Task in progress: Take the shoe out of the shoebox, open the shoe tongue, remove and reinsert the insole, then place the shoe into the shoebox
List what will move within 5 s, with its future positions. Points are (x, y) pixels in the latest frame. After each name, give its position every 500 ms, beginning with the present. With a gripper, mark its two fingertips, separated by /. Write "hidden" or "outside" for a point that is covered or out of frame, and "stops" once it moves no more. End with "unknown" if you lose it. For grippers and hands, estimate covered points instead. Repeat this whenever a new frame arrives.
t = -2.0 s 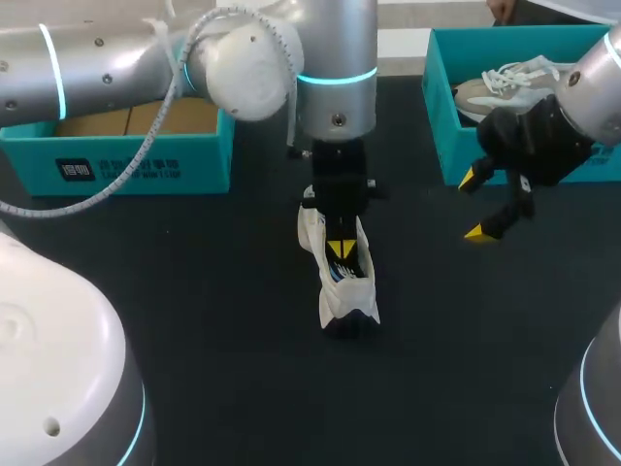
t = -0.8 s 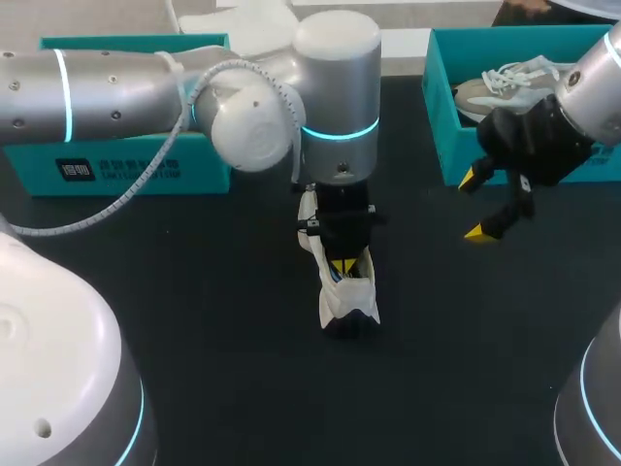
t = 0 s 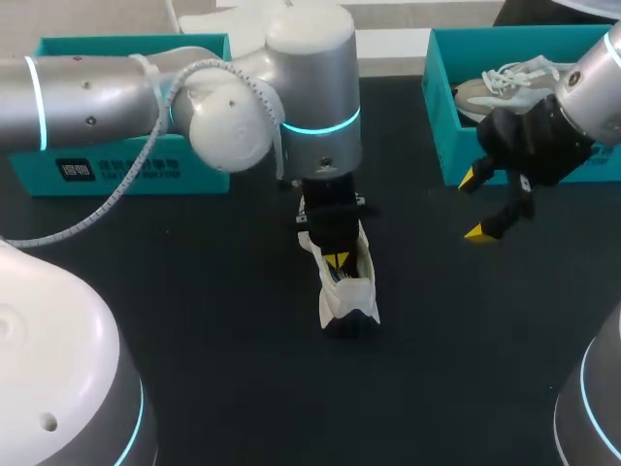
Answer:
robot's left gripper: (336, 265)/(335, 266) (340, 283)/(339, 283) (348, 288)/(347, 289) (341, 270)/(341, 270) (338, 293)/(337, 293) (353, 292)/(352, 292) (354, 276)/(353, 277) (343, 277)/(342, 277) (352, 287)/(352, 287) (350, 305)/(349, 305) (347, 265)/(347, 265)

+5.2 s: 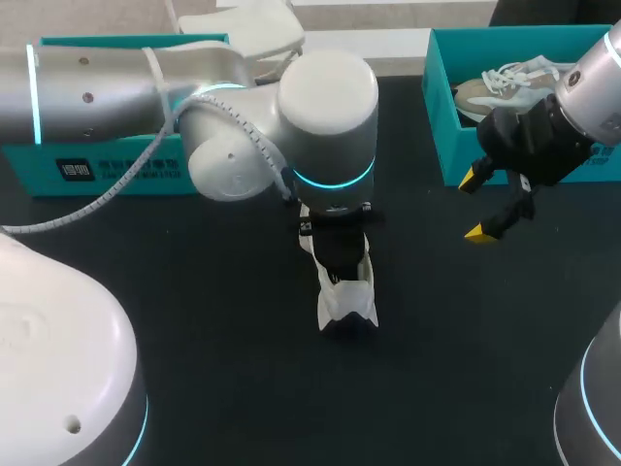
robot's left gripper: (338, 252)/(337, 252) (353, 248)/(325, 251) (360, 245)/(309, 250) (359, 230)/(308, 235) (353, 197)/(302, 204) (347, 197)/(325, 200) (344, 216)/(325, 218) (348, 236)/(327, 237) (345, 249)/(324, 251) (357, 228)/(335, 232) (360, 248)/(338, 251)

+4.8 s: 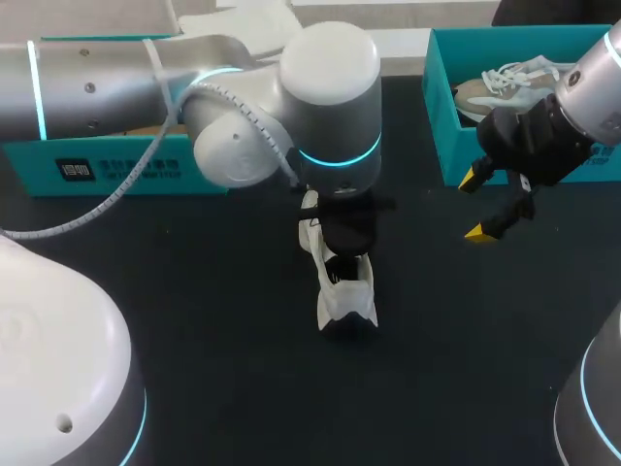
robot's left gripper: (360, 242)/(338, 245) (358, 240)/(335, 245) (344, 250)/(322, 254) (346, 249)/(322, 255) (342, 242)/(290, 258) (337, 248)/(286, 269) (320, 257)/(288, 295) (314, 252)/(299, 294) (321, 259)/(308, 303) (347, 274)/(345, 322) (349, 296)/(352, 327)

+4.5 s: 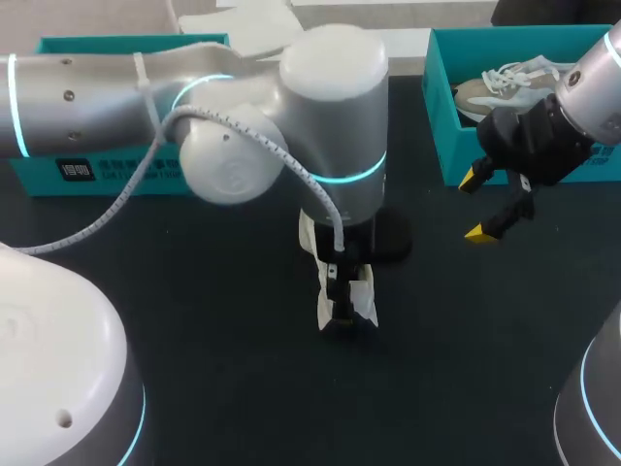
white sneaker with navy logo: (339, 258) (339, 258) (339, 258) (341, 257) (319, 217) (299, 165) (293, 154) (261, 121) (205, 95) (145, 73) (80, 52)
robot's left gripper: (347, 274)/(345, 322) (349, 296)/(352, 327) (349, 311)/(352, 332) (347, 327)/(347, 332) (316, 285)/(314, 290) (287, 219)/(285, 225) (281, 218)/(279, 223) (242, 183)/(240, 188) (177, 140)/(175, 145) (101, 113)/(96, 116) (35, 98)/(30, 101)

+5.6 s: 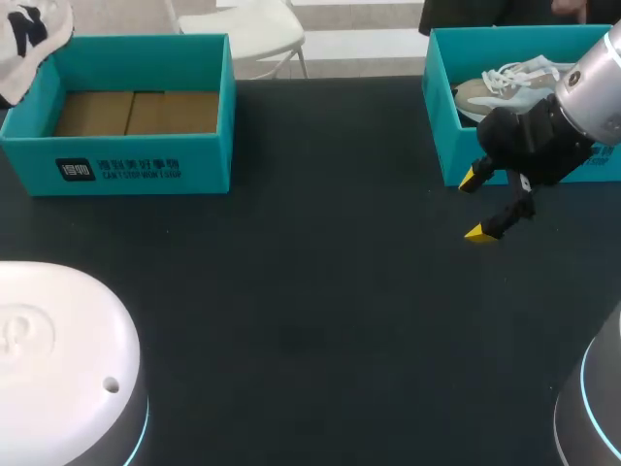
white sneaker with navy logo: (17, 37) (17, 36) (19, 34) (33, 44) (50, 58) (62, 70) (77, 72) (91, 72) (104, 79) (116, 90) (125, 106)
robot's left gripper: outside outside outside outside outside outside outside (0, 70)/outside (22, 79)/(14, 78) (36, 89)/(29, 88) (46, 107)/(39, 106)

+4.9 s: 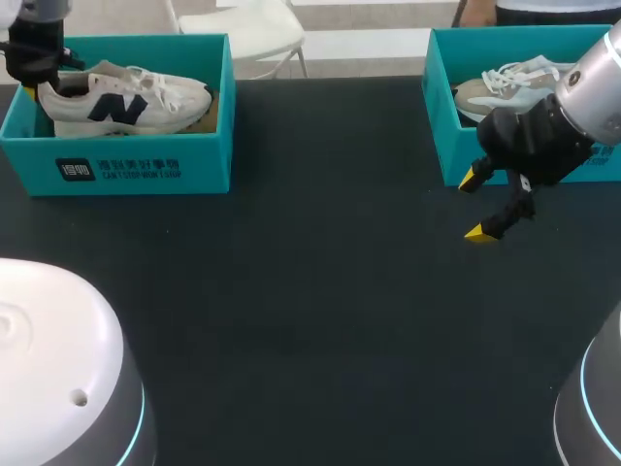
white sneaker with navy logo: (124, 103) (127, 118) (130, 133) stops
robot's left gripper: (45, 103)/(38, 101) (50, 120)/(43, 119) (55, 140)/(49, 139) (59, 146)/(52, 145) (64, 146)/(46, 142) (65, 144)/(41, 138) (74, 137)/(33, 128) (65, 105)/(28, 101) (40, 76)/outside (16, 74)/outside (0, 67)/outside

